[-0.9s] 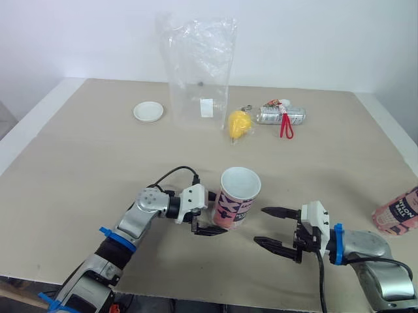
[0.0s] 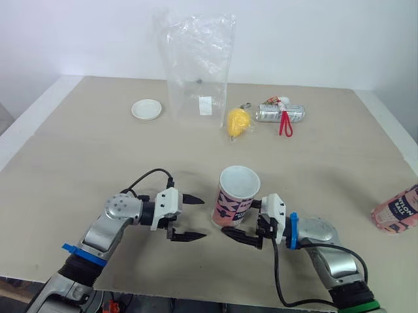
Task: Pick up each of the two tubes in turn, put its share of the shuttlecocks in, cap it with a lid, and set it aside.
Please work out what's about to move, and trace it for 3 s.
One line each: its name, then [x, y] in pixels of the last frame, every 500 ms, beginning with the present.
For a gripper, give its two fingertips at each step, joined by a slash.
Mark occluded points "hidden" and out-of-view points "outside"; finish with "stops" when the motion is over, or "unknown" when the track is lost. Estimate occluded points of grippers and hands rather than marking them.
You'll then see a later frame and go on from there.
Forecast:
pink shuttlecock tube: [234, 199] [231, 199] [227, 198] [263, 189] [307, 180] [325, 180] [343, 180]
left gripper: [207, 235]/[205, 202] [208, 235]/[205, 202] [208, 234]/[205, 202] [211, 231]/[207, 198] [214, 226]/[209, 194] [216, 223]/[210, 192] [218, 220]/[211, 189]
right gripper: [221, 230]/[233, 201] [214, 228]/[226, 201] [207, 226]/[220, 201] [233, 209]/[251, 192] [270, 194]/[294, 185] [288, 199]/[313, 192] [305, 204]/[332, 199]

